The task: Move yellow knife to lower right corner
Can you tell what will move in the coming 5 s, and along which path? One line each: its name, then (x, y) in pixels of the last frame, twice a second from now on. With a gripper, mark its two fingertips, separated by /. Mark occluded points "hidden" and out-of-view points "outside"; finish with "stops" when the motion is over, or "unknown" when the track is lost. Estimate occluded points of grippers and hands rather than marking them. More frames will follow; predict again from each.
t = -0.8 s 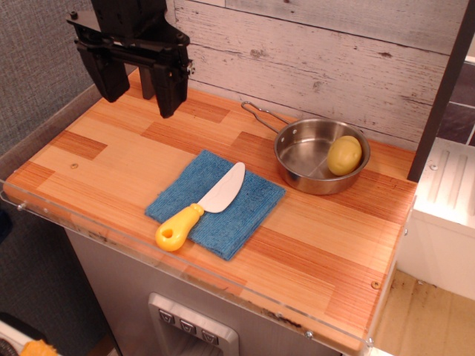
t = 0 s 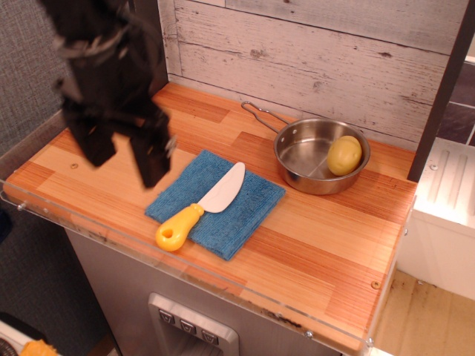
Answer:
toy knife with yellow handle: (201, 207) (201, 207) (201, 207) (202, 208) (203, 207) (211, 179) (258, 204) (314, 247) (322, 258) stops
black robot gripper: (99, 162)/(151, 185) (103, 209)/(151, 237) (124, 218)/(169, 246) (135, 225)/(175, 251) (140, 230)/(171, 249) (146, 208)/(175, 224) (194, 235)/(229, 252) (254, 278)/(293, 298) (261, 289)/(316, 307) (223, 232)/(286, 257) (164, 162)/(225, 192)

